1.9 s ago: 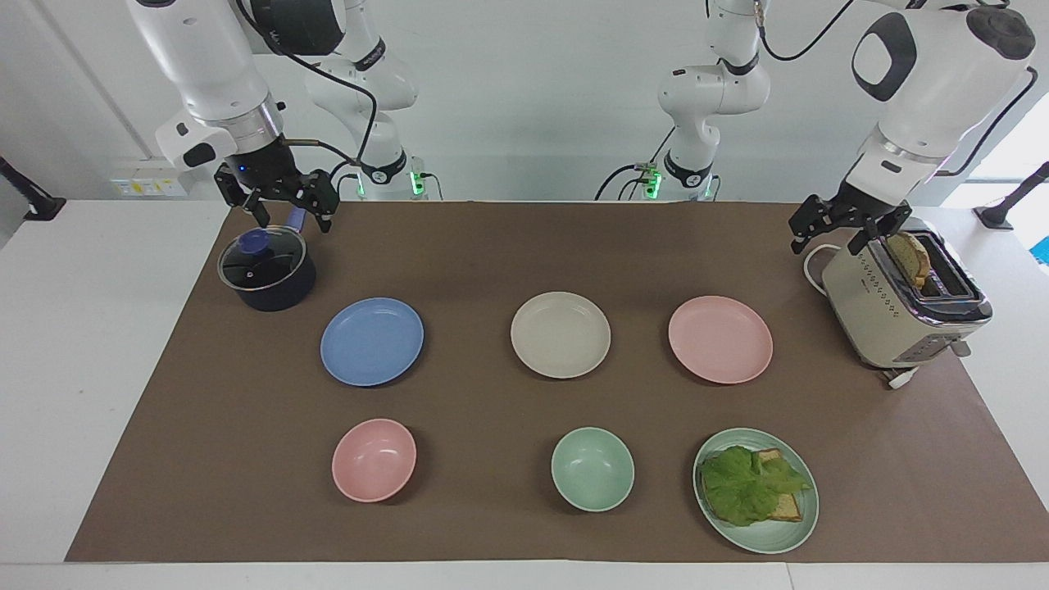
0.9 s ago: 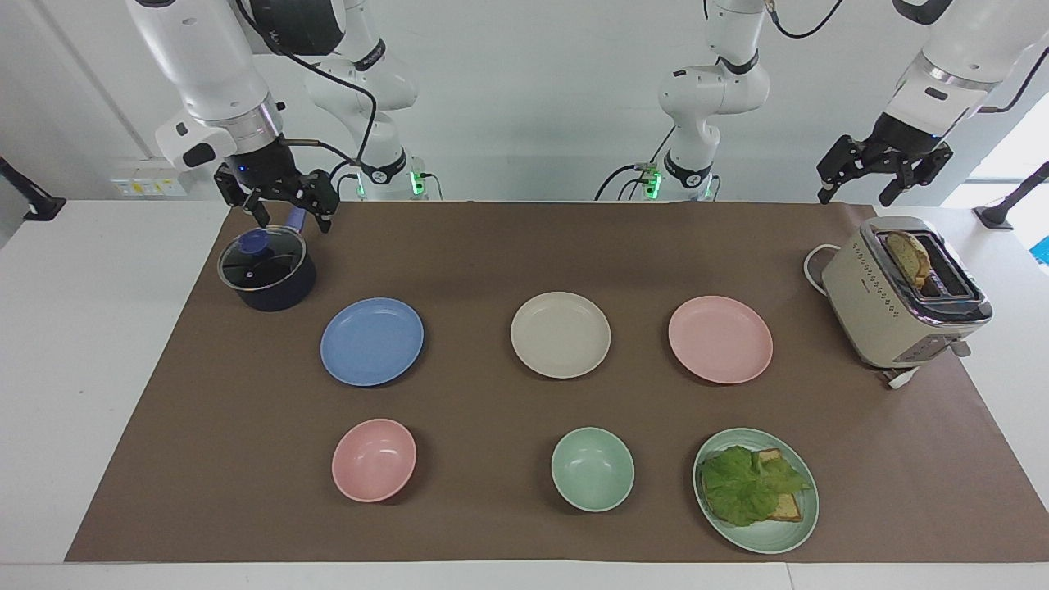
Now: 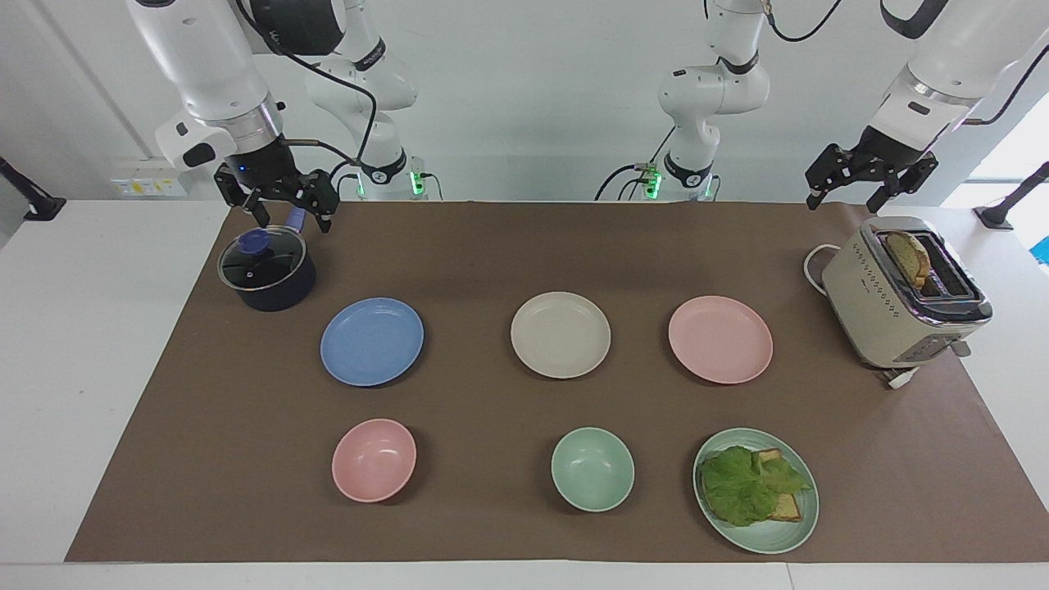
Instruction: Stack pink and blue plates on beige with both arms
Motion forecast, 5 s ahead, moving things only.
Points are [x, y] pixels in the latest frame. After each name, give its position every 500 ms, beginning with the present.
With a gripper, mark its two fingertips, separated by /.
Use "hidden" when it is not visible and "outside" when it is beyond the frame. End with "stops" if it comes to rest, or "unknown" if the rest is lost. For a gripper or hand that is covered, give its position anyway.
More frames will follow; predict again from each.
pink plate: [720, 339] [720, 339] [720, 339] [720, 339] [720, 339] [720, 340] [738, 332] [749, 322] [672, 326] [590, 334] [572, 335]
robot's left gripper: [814, 205]/[871, 207] [808, 238]/[861, 239] [794, 284]/[844, 284] [770, 329]/[816, 328] [750, 339]/[791, 339] [764, 342]/[772, 342] [792, 333]/[794, 333] [783, 311]/[785, 311] [668, 322]/[670, 322] [628, 333]/[630, 333] [618, 332]/[620, 332]

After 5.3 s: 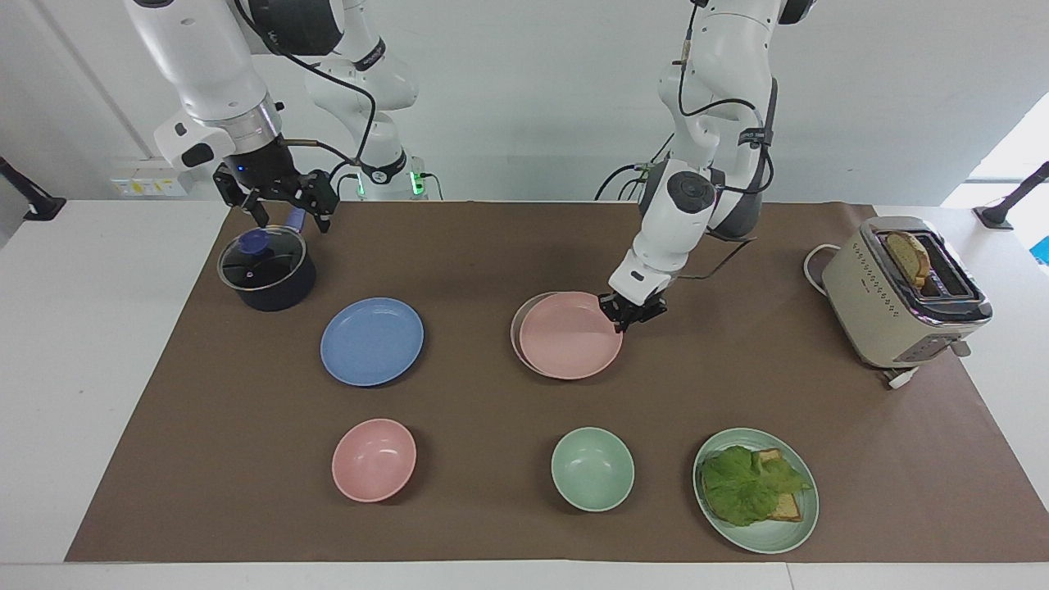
robot's left gripper: [617, 332]/[619, 332] [616, 334]/[620, 335] [615, 336]/[652, 336] [690, 329]/[734, 325] [780, 311]/[826, 311] [801, 271]/[852, 273] [767, 257]/[818, 260] [802, 215]/[857, 217] [815, 194]/[872, 194] stops
robot's right gripper: [264, 223]/[321, 228] [264, 223]/[321, 228] [264, 223]/[320, 228] [263, 223]/[320, 228] [259, 224]/[315, 229] [247, 239]/[303, 244] [247, 276]/[301, 279] [270, 329]/[319, 331] [290, 343]/[336, 343] [307, 347]/[344, 346] [324, 349]/[336, 349]

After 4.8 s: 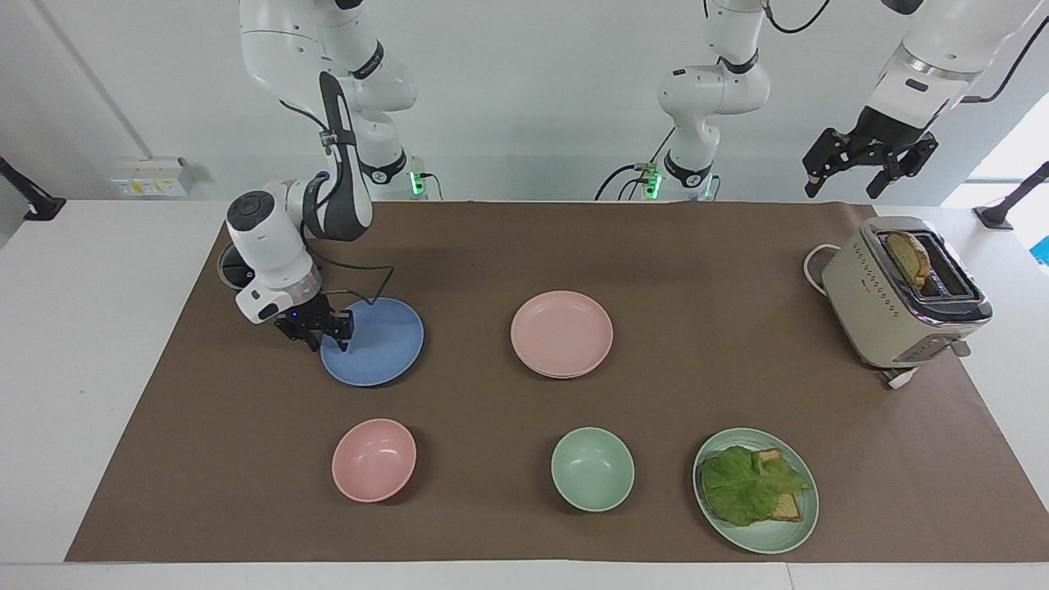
blue plate: [372, 341] [375, 347] [376, 346] [422, 330] [481, 323] [535, 331] [540, 331] [557, 327] stops
robot's right gripper: [315, 348]/[343, 347] [326, 349]/[330, 349] [322, 338]/[324, 338] [353, 323]/[356, 323] [427, 317]/[429, 317] [483, 325]/[485, 325] [505, 320]/[507, 320] [506, 323]/[508, 323] [508, 325]/[514, 325] [478, 323]/[516, 325] [374, 295]/[420, 303]

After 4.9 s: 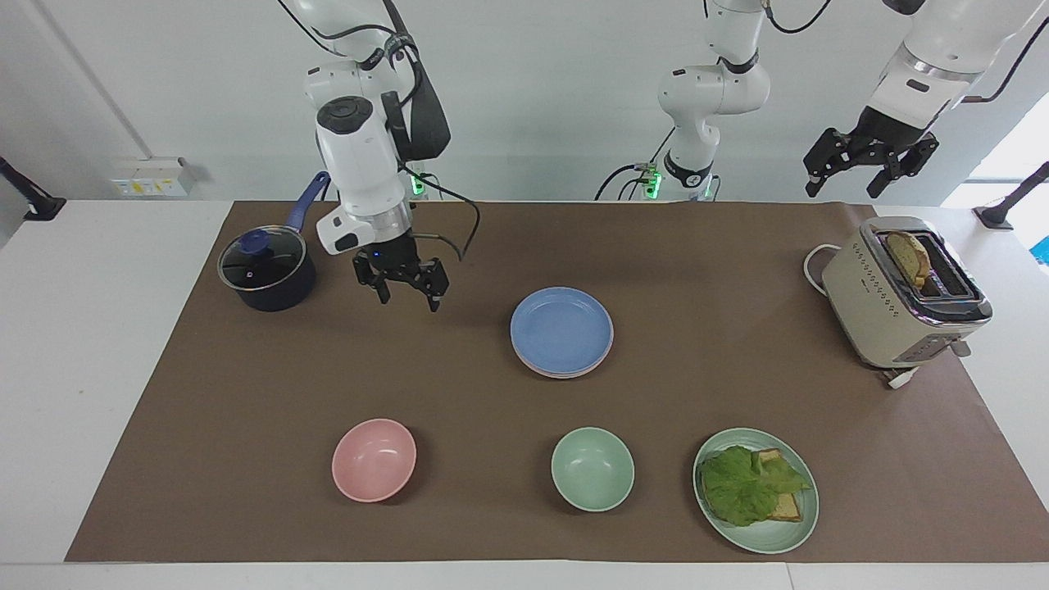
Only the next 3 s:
robot's right gripper: [391, 302]/[436, 309] [292, 254]/[340, 263] [247, 210]/[301, 219] [232, 217]/[288, 227] stops

